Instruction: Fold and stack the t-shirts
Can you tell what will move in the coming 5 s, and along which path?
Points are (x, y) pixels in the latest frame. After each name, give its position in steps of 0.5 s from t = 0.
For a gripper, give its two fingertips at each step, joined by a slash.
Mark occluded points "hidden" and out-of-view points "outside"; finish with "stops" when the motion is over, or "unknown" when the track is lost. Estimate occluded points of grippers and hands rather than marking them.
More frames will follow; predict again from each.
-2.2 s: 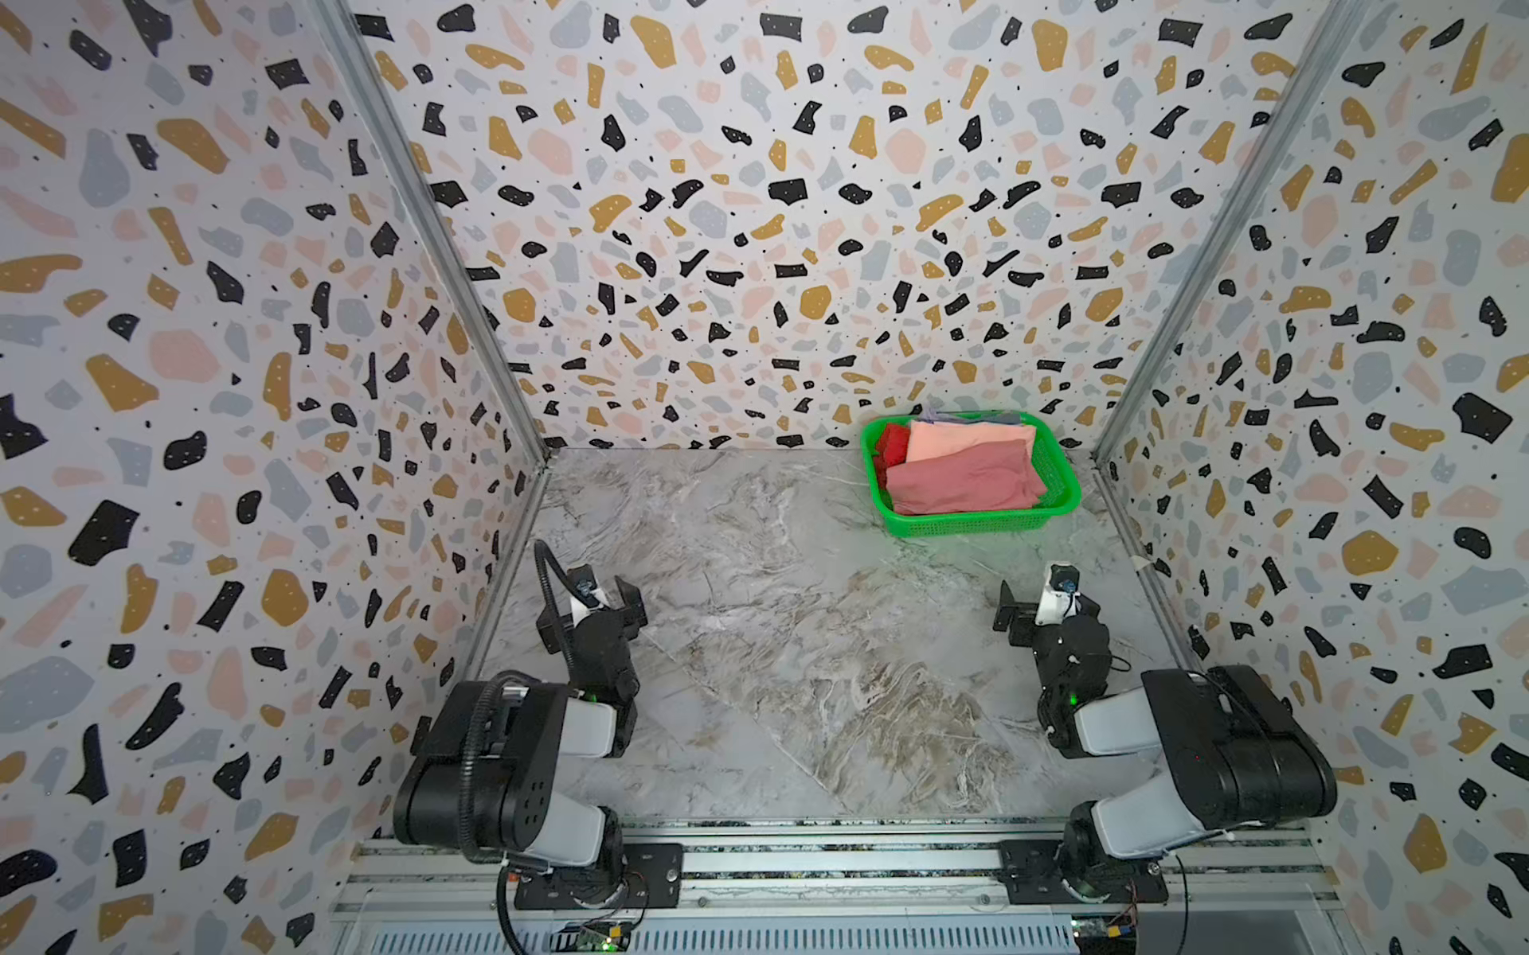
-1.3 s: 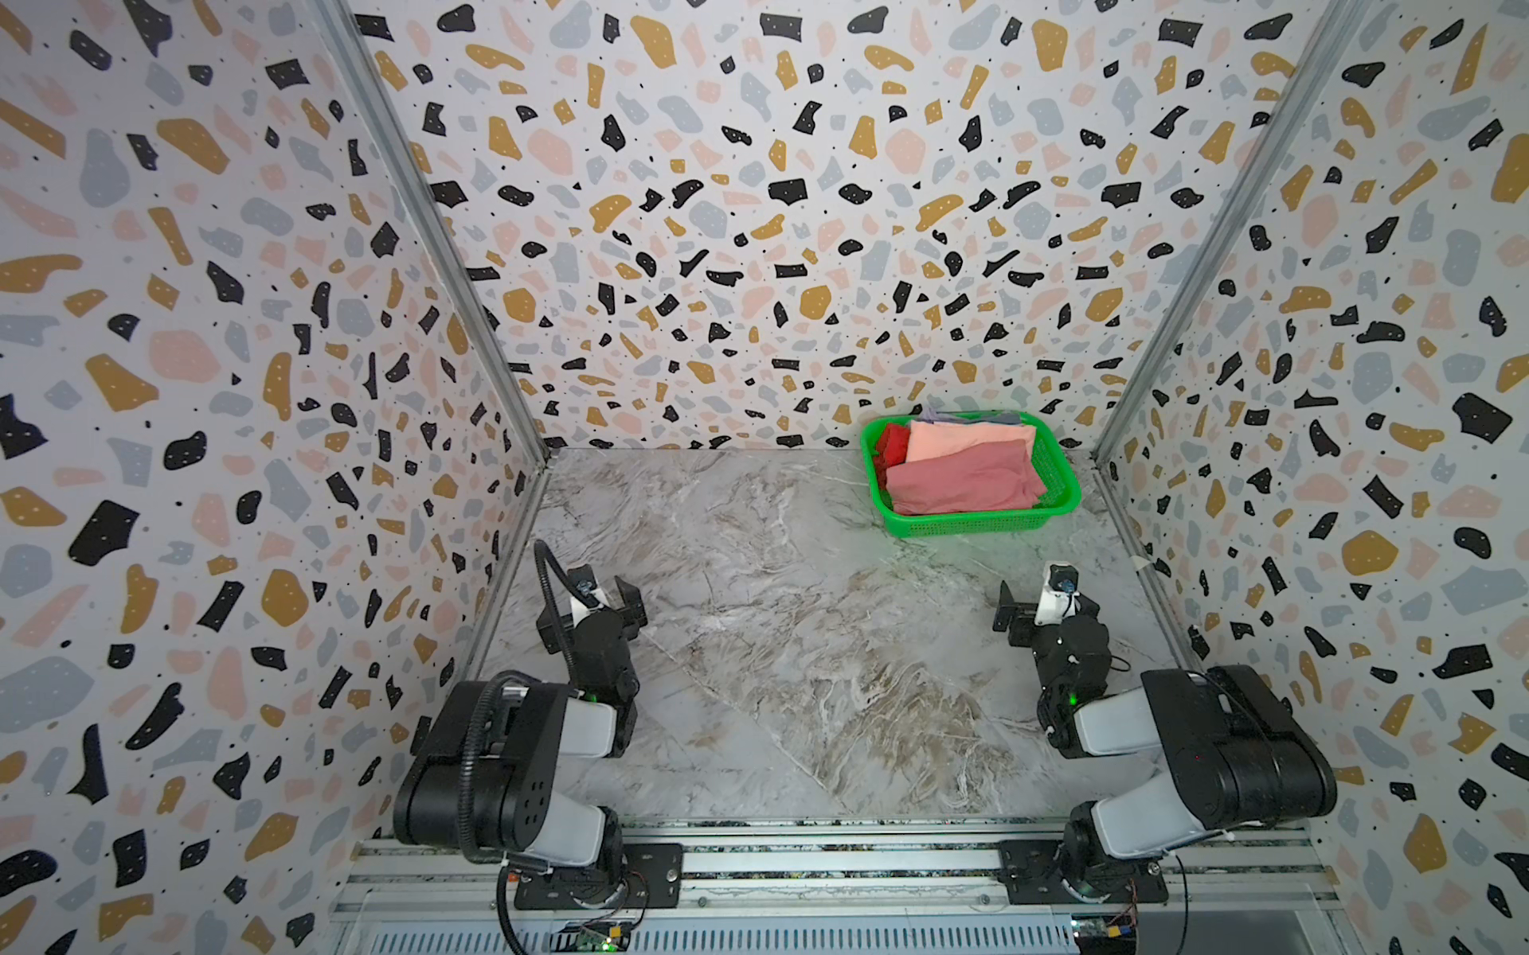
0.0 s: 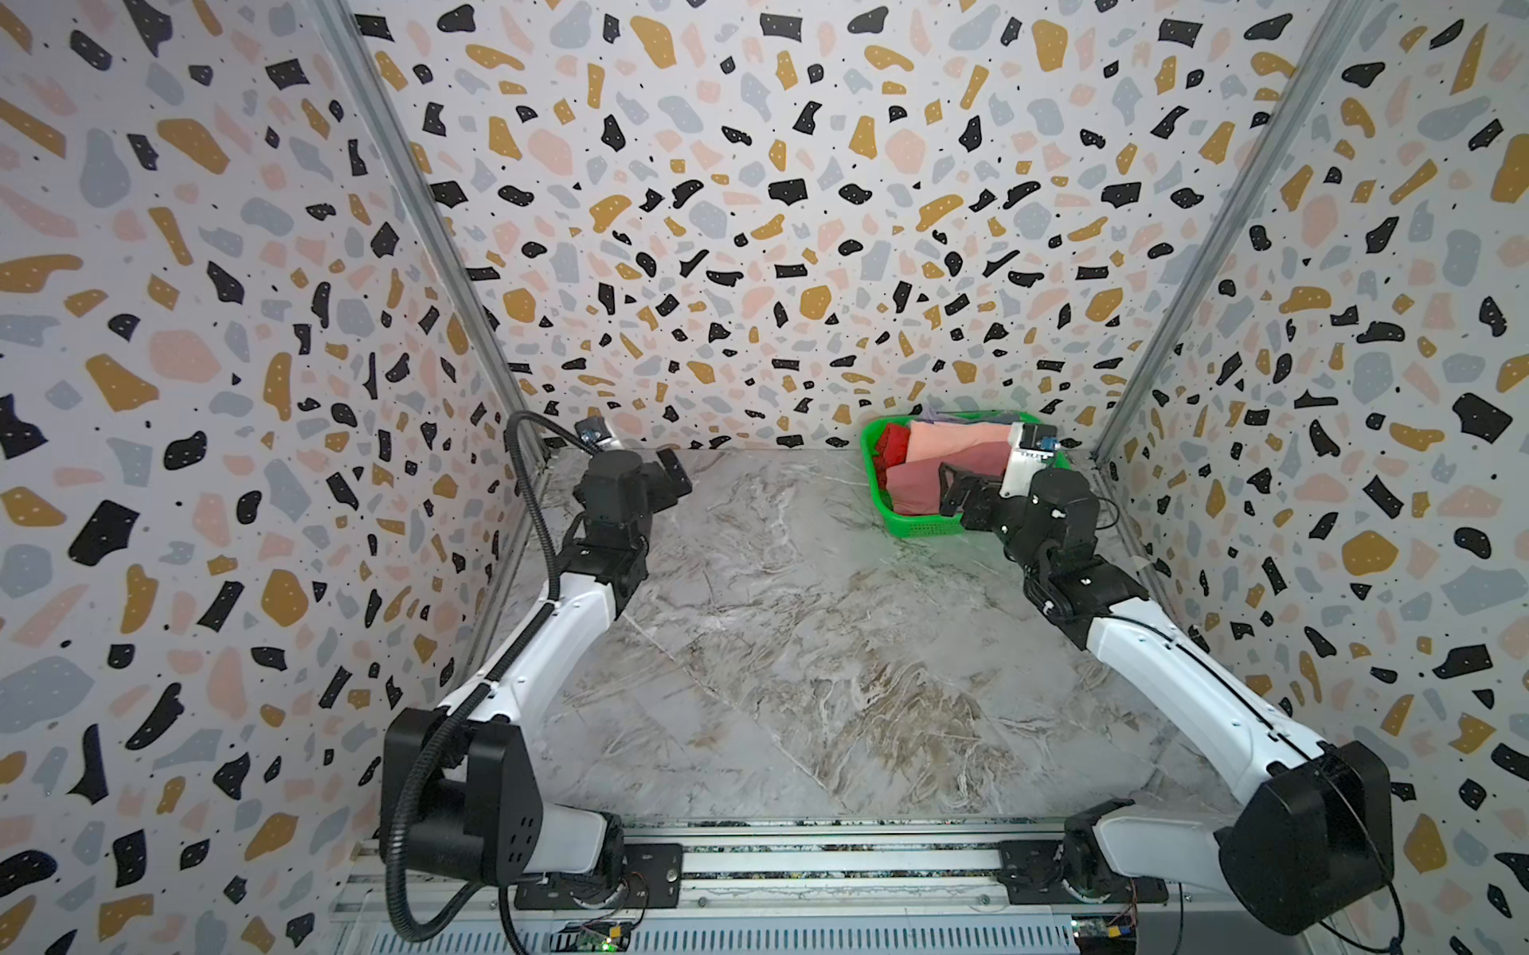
dusty pink t-shirt: (965, 480) (965, 480) (965, 480) (965, 480) (972, 460) (989, 411) (978, 414) (944, 433) (913, 442) (903, 454) (852, 501)
left gripper: (624, 449)/(669, 446) (706, 435)/(747, 432) (736, 423)/(774, 423) (743, 423)/(782, 421) (749, 424)/(786, 422) (753, 426)/(784, 428) (756, 432)/(784, 435) (762, 436)/(789, 442) (836, 478)/(854, 491) (866, 460)/(874, 470) (848, 408)/(853, 415)
right gripper: (941, 466)/(982, 466) (940, 474)/(973, 466) (994, 461)/(1018, 439) (995, 464)/(1013, 450) (1004, 429)/(1017, 422) (1024, 339)/(1033, 335) (1006, 330)/(1013, 327) (960, 349)/(968, 344) (913, 343)/(920, 338) (917, 370)/(925, 364) (903, 437)/(915, 424)

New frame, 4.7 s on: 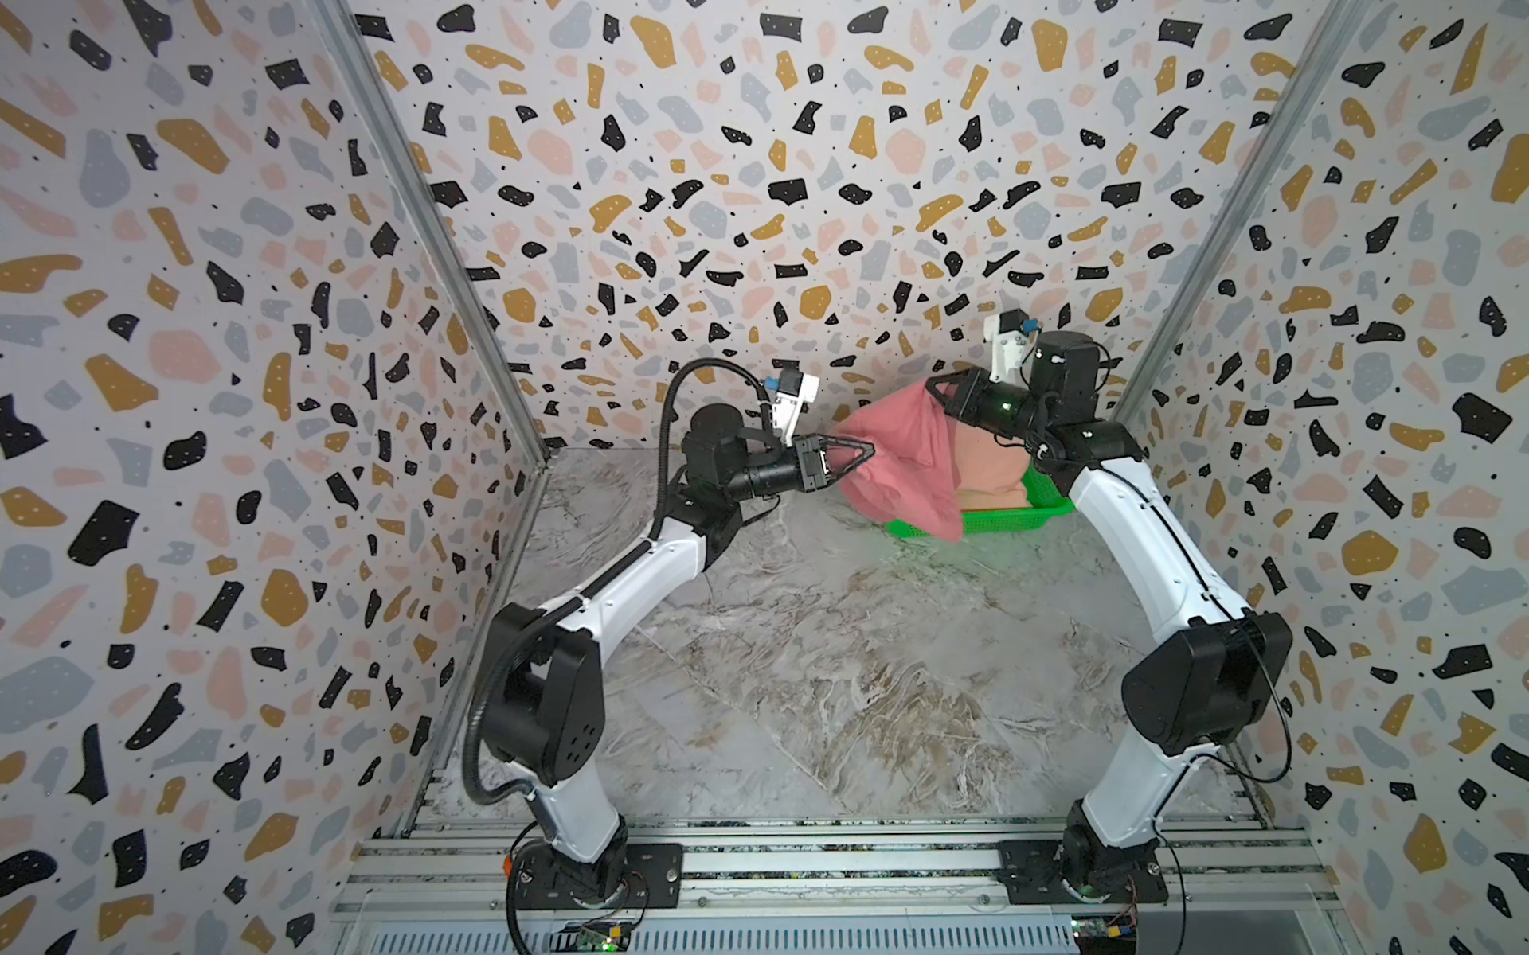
dusty pink t-shirt: (901, 458) (819, 530) (776, 540) (764, 524) (762, 519) (762, 518) (762, 518) (763, 528) (766, 552) (768, 575) (769, 585)
left gripper: (870, 444)/(874, 451) (834, 384)/(839, 392) (767, 403)/(772, 411) (735, 435)/(742, 442) (721, 480)/(730, 500) (774, 539)/(775, 567) (794, 553)/(790, 580) (781, 553)/(779, 579) (738, 552)/(743, 577) (695, 550)/(707, 574) (717, 573)/(726, 602)
right gripper: (925, 384)/(932, 377) (889, 473)/(903, 456) (858, 535)/(877, 511) (834, 565)/(851, 541) (821, 557)/(836, 535) (814, 556)/(828, 536) (812, 556)/(827, 537) (821, 556)/(836, 537) (842, 555)/(859, 535) (863, 554)/(882, 533) (846, 564)/(861, 542)

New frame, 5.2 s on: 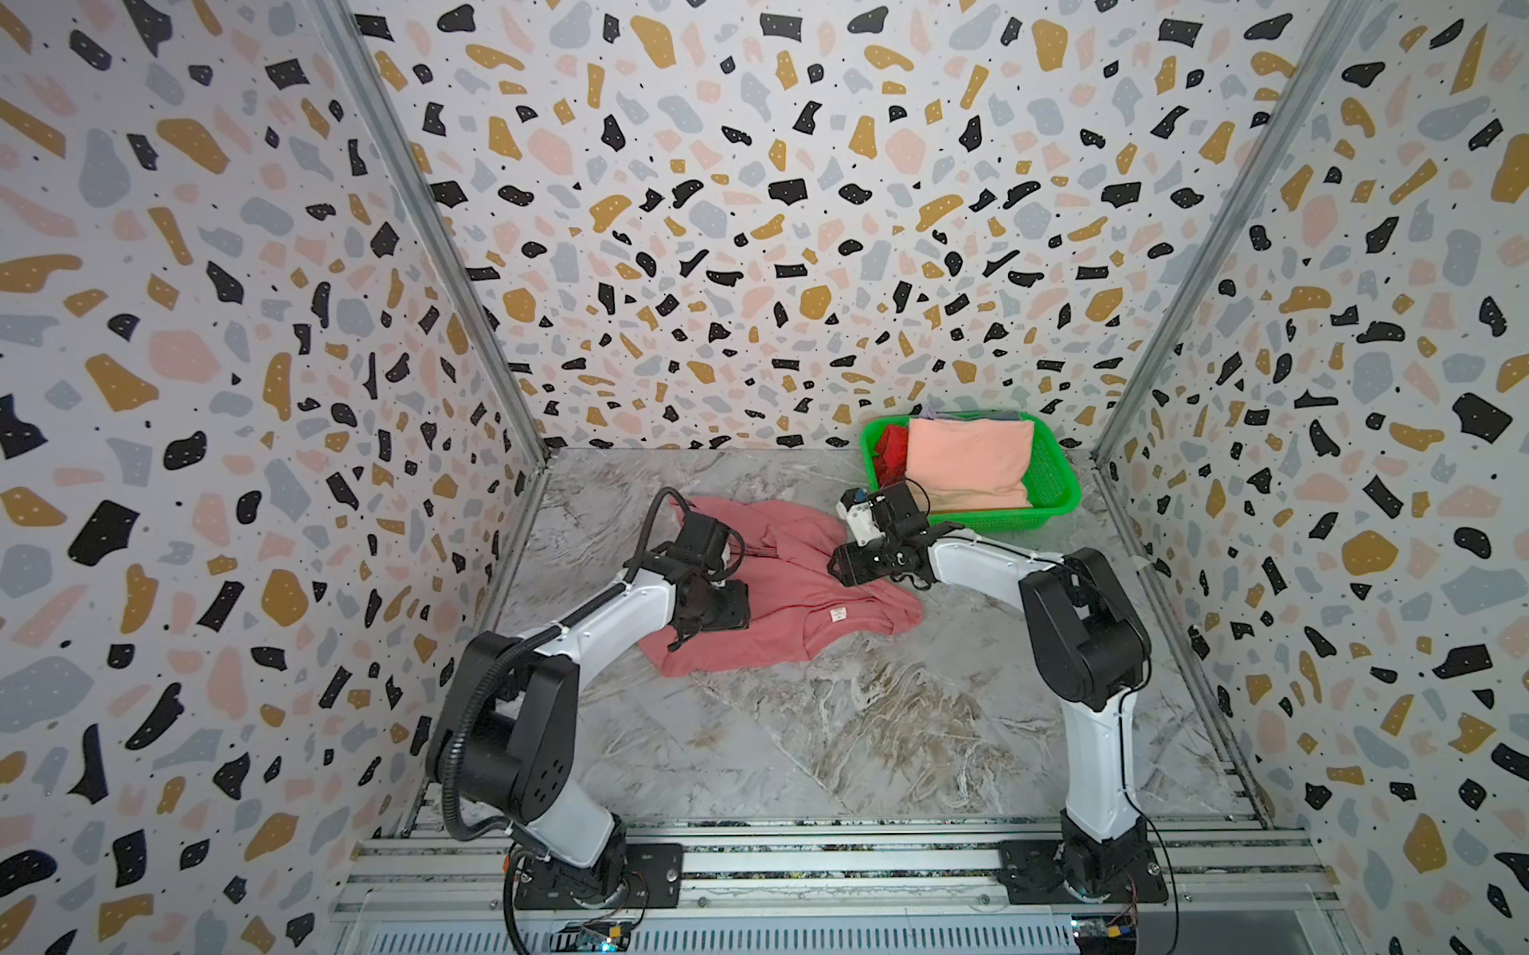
dusty pink t-shirt: (769, 585) (769, 585) (796, 568) (772, 597) (772, 597) (772, 597) (772, 597) (772, 596) (774, 590) (770, 559) (782, 559)
green plastic basket: (970, 473) (970, 473) (970, 473) (970, 473) (970, 473) (1007, 466) (1051, 468) stops
peach t-shirt: (970, 463) (970, 463) (970, 463) (970, 463) (970, 463) (1007, 456) (1051, 456) stops
red t-shirt: (894, 454) (894, 454) (894, 454) (894, 454) (894, 454) (931, 447) (975, 449) stops
left gripper: (743, 590)/(748, 621) (738, 611)/(741, 637) (705, 563)/(710, 573) (678, 499)/(686, 513) (760, 542)/(767, 571) (763, 541)/(770, 570) (758, 543)/(764, 572) (770, 572)/(772, 603) (761, 595)/(759, 626) (719, 536)/(719, 563) (748, 554)/(745, 585)
right gripper: (829, 571)/(841, 549) (851, 575)/(853, 552) (903, 599)/(913, 587) (831, 559)/(851, 540) (807, 537)/(822, 516) (867, 500)/(876, 480) (896, 490)/(906, 469) (829, 516)/(841, 499) (832, 543)/(837, 524) (913, 557)/(916, 544) (934, 561)/(941, 543)

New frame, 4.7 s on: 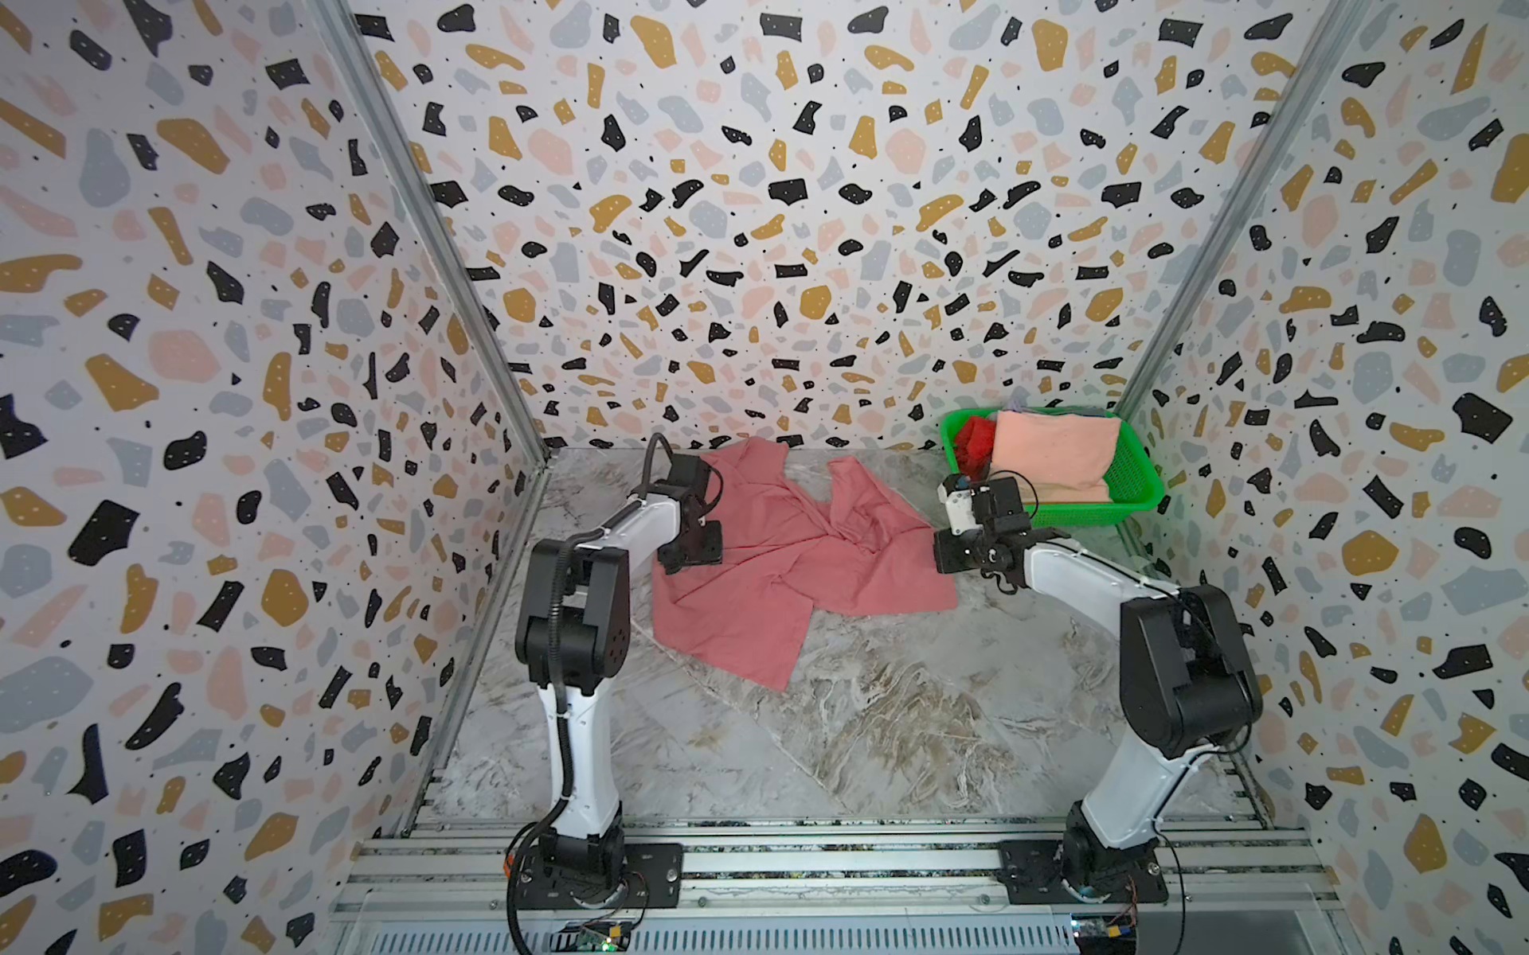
dusty pink t-shirt: (779, 559) (785, 559) (786, 546) (786, 540) (795, 538) (814, 560) (817, 572) stops
left gripper: (719, 530)/(719, 559) (774, 574)/(767, 607) (794, 634)/(780, 668) (799, 659)/(785, 688) (740, 618)/(740, 632) (683, 589)/(688, 599) (673, 597)/(679, 611) (681, 599)/(688, 616) stops
right gripper: (934, 559)/(937, 544) (934, 563)/(945, 542) (931, 590)/(943, 567) (925, 609)/(935, 587) (949, 581)/(953, 567) (973, 613)/(975, 600) (956, 595)/(966, 577) (936, 575)/(950, 555) (933, 579)/(949, 557) (926, 577)/(941, 555) (917, 575)/(932, 554)

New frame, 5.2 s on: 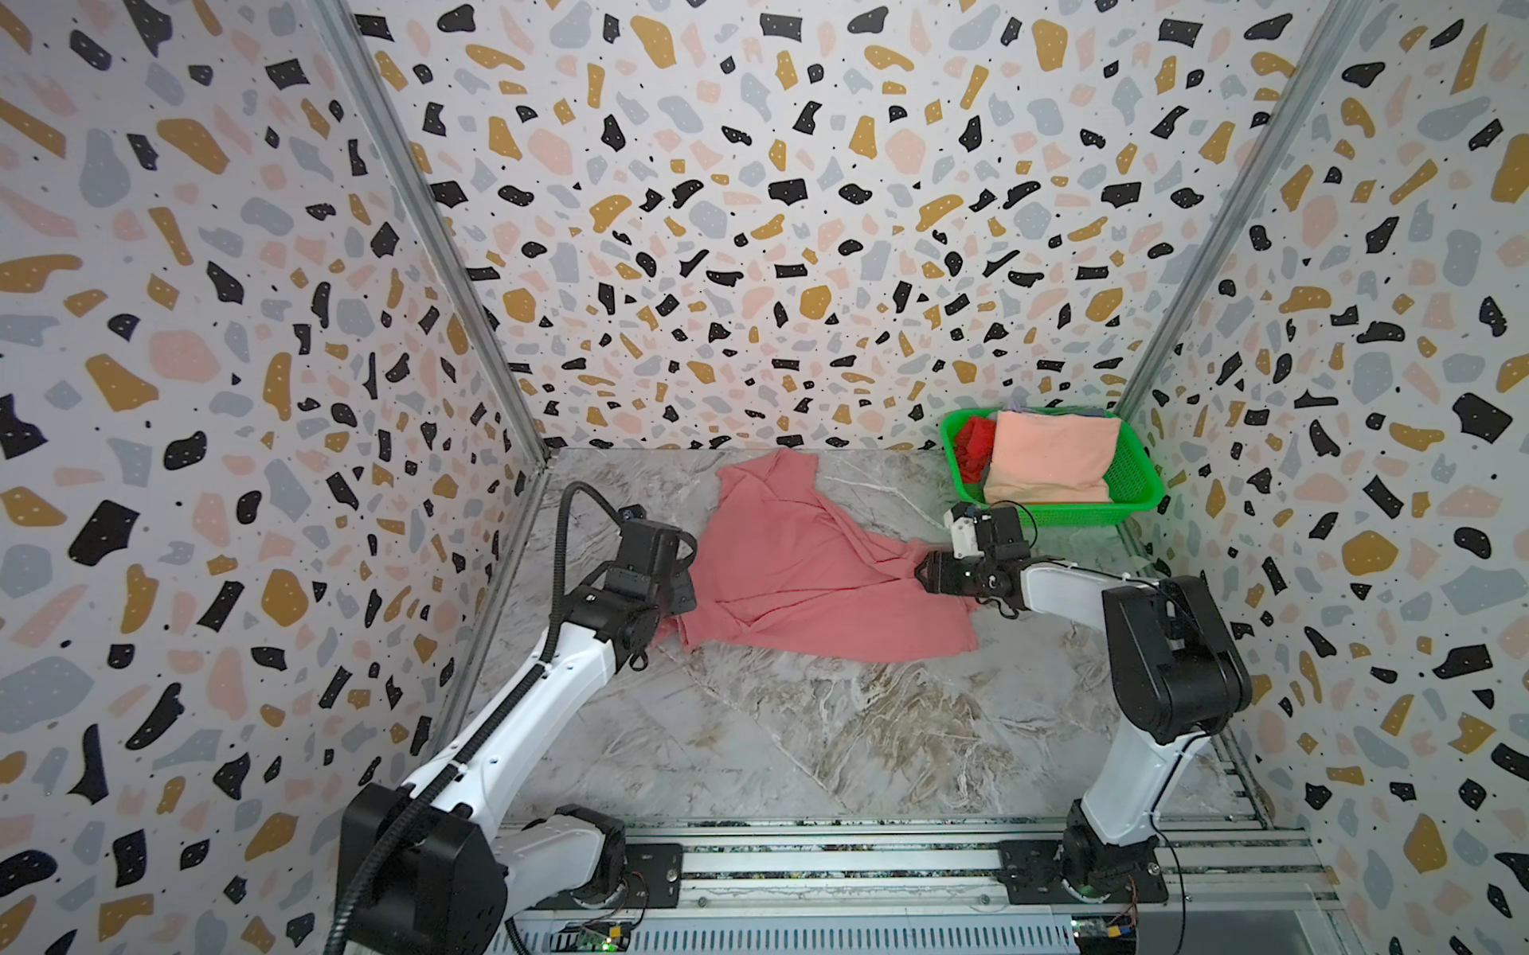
dusty pink t-shirt: (815, 573) (815, 573) (796, 518) (762, 437) (787, 464) (736, 366) (736, 489) (736, 530) (736, 530) (736, 535) (744, 562)
left gripper: (686, 592)/(693, 609) (686, 592)/(693, 609) (580, 497)/(588, 507) (438, 329)/(448, 333) (577, 278)/(586, 283) (480, 246)/(494, 248) (550, 434)/(584, 426) (631, 478)/(664, 482) (669, 509)/(690, 540) (676, 556)/(693, 585) (674, 563)/(688, 594)
right gripper: (915, 575)/(929, 554) (929, 585)/(937, 573) (988, 449)/(995, 442) (1059, 252)/(1068, 245) (964, 244)/(971, 240) (982, 273)/(992, 267) (948, 443)/(972, 430) (896, 468)/(924, 456) (836, 511)/(860, 492) (855, 554)/(875, 535) (875, 574)/(893, 554)

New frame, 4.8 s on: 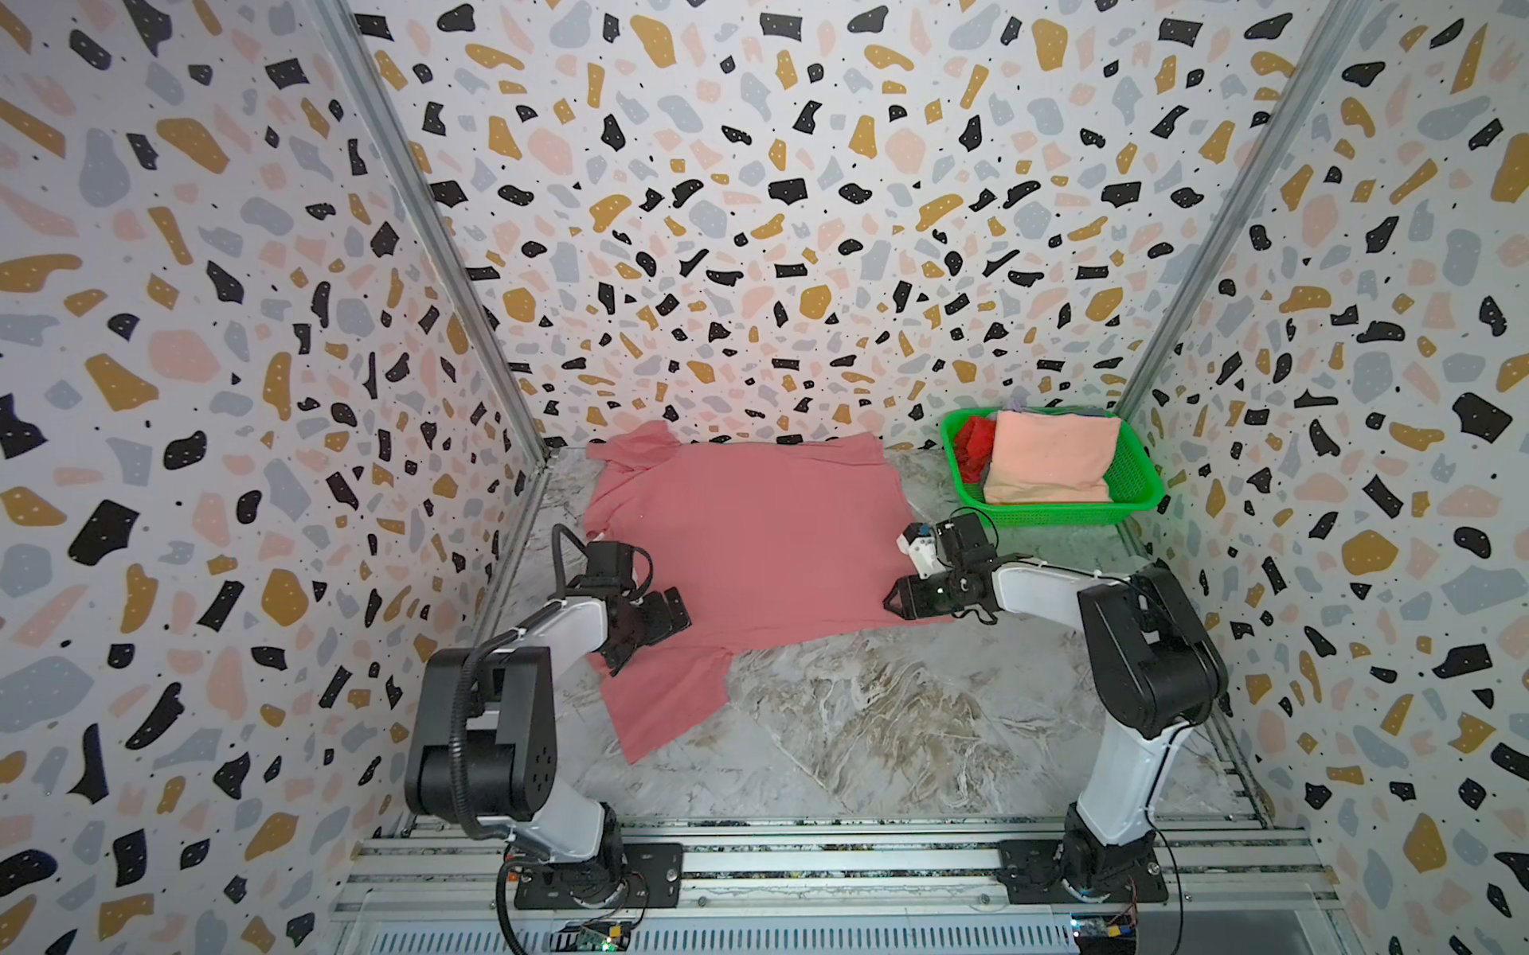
dusty pink t-shirt: (741, 559) (748, 566) (750, 577) (750, 593) (750, 603) (750, 604) (750, 604) (750, 606) (750, 614) stops
left gripper: (674, 590)/(688, 621) (674, 523)/(688, 554) (677, 539)/(692, 570) (675, 559)/(687, 592) (670, 510)/(684, 540) (667, 451)/(683, 477) (668, 455)/(683, 481) (671, 468)/(686, 497) (658, 465)/(670, 494) (644, 462)/(653, 491) (631, 462)/(643, 491)
right gripper: (882, 604)/(898, 583) (865, 530)/(884, 511) (876, 560)/(893, 541) (885, 591)/(901, 570) (884, 551)/(899, 531) (872, 473)/(889, 457) (856, 473)/(873, 459) (843, 504)/(860, 487) (863, 514)/(877, 496) (882, 514)/(895, 495) (889, 494)/(903, 476)

